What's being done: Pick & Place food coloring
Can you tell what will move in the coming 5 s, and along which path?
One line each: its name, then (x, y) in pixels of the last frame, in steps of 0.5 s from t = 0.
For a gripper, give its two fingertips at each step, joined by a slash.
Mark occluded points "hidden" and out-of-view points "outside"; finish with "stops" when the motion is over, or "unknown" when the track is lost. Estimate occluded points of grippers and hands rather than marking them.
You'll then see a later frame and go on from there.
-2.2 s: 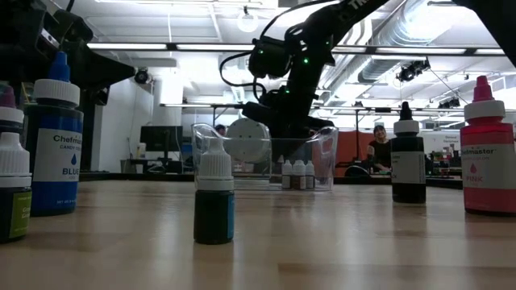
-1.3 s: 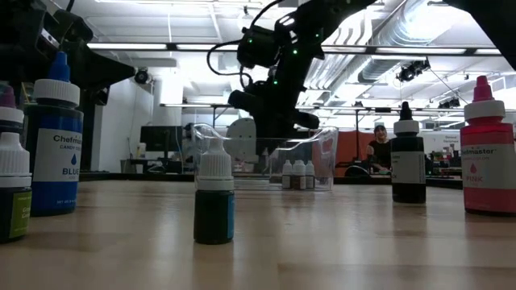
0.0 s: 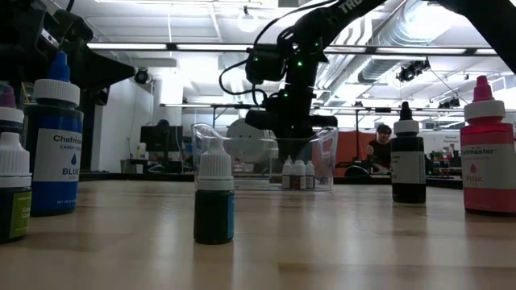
robot's right gripper: (285, 163)/(290, 162) (286, 173)/(291, 173) (285, 172)/(291, 171) (280, 167)/(293, 167) (279, 126)/(290, 127) (292, 47)/(292, 56) (358, 20)/(337, 42) (282, 39)/(267, 63) (208, 134)/(209, 142) (222, 144)/(229, 150) (218, 141)/(228, 149)

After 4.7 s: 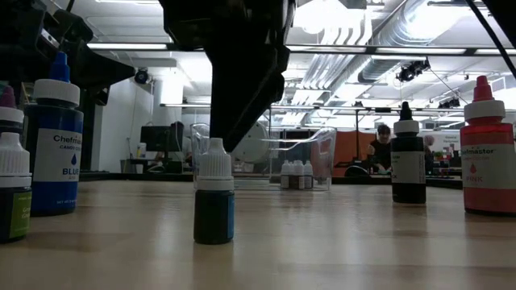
small pink-label dropper bottle: hidden hidden hidden hidden hidden hidden (211, 110) (239, 64) (259, 83) (275, 108) (292, 129)
robot's right gripper: (219, 143)/(227, 149) (218, 144)/(227, 151) (209, 161)/(223, 165) (210, 175)/(223, 176) (216, 176)/(223, 177) (219, 175)/(221, 176) (212, 105)/(215, 107) (240, 57)/(242, 59) (254, 77)/(256, 78) (275, 106)/(276, 106) (291, 124)/(293, 125)

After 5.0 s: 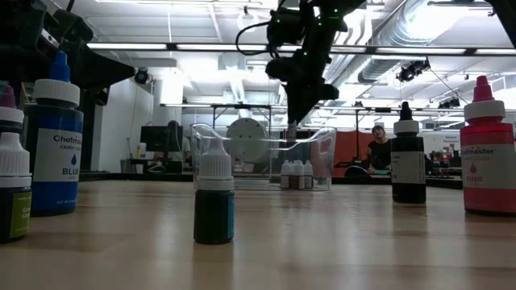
small pink-label dropper bottle: (292, 129) (272, 136) (272, 132) (275, 157) (276, 171) (280, 172) stops
robot's right gripper: (291, 124)/(293, 125) (271, 134)/(273, 135) (271, 129)/(272, 130) (273, 152)/(275, 153) (275, 166)/(277, 166) (278, 166)/(280, 166) (278, 166)/(282, 167) (276, 157)/(281, 157) (271, 97)/(275, 103) (314, 46)/(308, 61) (288, 48)/(291, 68)

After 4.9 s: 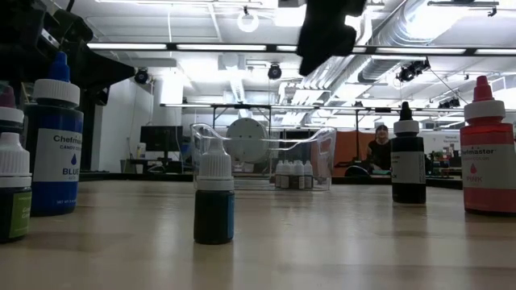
robot's right gripper: (301, 55)/(303, 72) (240, 41)/(248, 65) (219, 19)/(227, 50) (297, 33)/(288, 57) (268, 108)/(258, 127) (227, 153)/(226, 158) (206, 163)/(212, 165) (217, 170)/(219, 171) (217, 170)/(218, 173) (203, 189)/(207, 189) (204, 189)/(207, 190)

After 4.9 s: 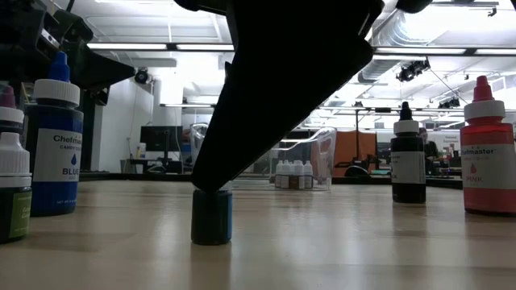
small blue-label dropper bottle: (213, 195) (201, 168) (189, 141) (206, 99) (230, 54) (242, 88) (253, 124) (261, 142) (268, 157) (275, 172) (272, 174)
robot's right gripper: (203, 188)/(207, 189) (202, 167)/(204, 170) (192, 149)/(194, 152) outside (225, 13)/(227, 15) (240, 81)/(243, 82) (249, 115)/(252, 116) (266, 150)/(269, 150) (273, 162)/(275, 162) stops

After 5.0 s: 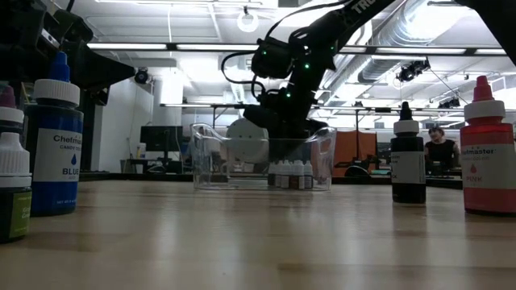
robot's right gripper: (270, 163)/(275, 163) (270, 131)/(274, 132) (279, 66)/(281, 69) (295, 12)/(293, 24) outside/(214, 17) (112, 16)/(133, 42) (74, 49)/(113, 81) outside/(54, 141) outside/(46, 162) outside/(32, 159) outside/(6, 187)

